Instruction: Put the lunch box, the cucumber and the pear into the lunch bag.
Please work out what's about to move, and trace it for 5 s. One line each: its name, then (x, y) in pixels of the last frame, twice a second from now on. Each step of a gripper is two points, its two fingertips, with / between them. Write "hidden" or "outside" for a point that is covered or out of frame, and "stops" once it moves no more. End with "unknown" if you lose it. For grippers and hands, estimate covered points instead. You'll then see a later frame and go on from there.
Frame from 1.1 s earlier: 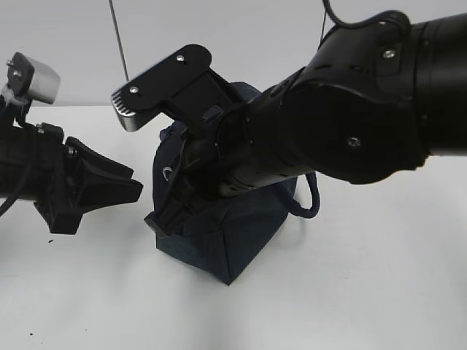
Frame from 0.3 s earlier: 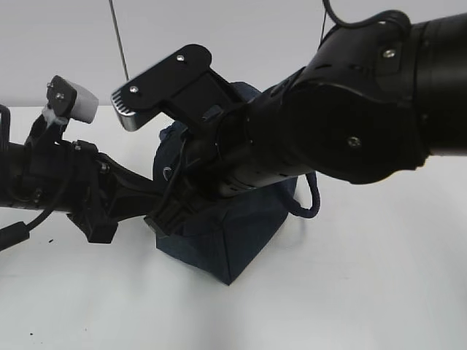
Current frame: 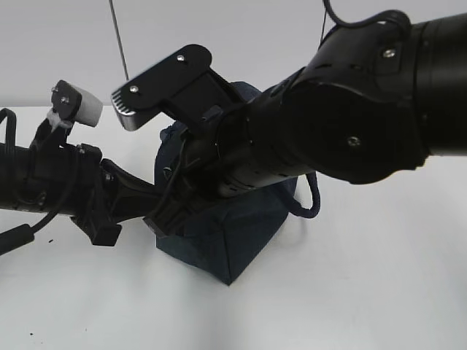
dark blue lunch bag: (227, 184) (228, 184) (229, 185) (220, 198) (208, 213) (205, 214) (204, 214) (200, 209) (192, 196) (186, 184) (186, 184)
robot's left gripper: (163, 198)/(166, 203) (168, 203)/(168, 203) (167, 209)/(167, 209) (155, 220)/(155, 220) (117, 226)/(120, 230) (105, 98)/(125, 108) (201, 116)/(220, 124) (212, 135)/(212, 136) (202, 107)/(203, 108) (180, 79)/(205, 89) (68, 111)/(100, 116)
robot's right gripper: (179, 182)/(180, 182) (179, 180)/(180, 179) (220, 128)/(220, 127) (282, 85)/(282, 85) (282, 100)/(283, 100) (281, 101)/(282, 101) (280, 102)/(280, 101) (284, 100)/(285, 100) (303, 136)/(304, 136) (274, 106)/(304, 103) (280, 80)/(313, 78)

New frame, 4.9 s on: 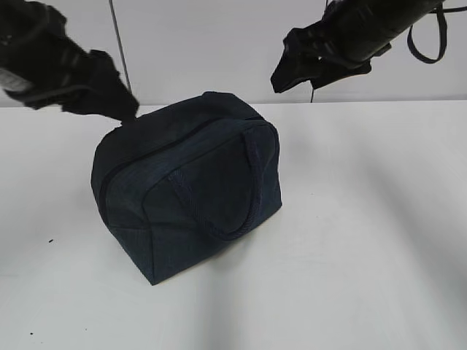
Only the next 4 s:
robot's left gripper: (100, 105)/(130, 111) outside outside stops
robot's right gripper: (278, 86)/(310, 83) (335, 108)/(373, 102) outside outside stops

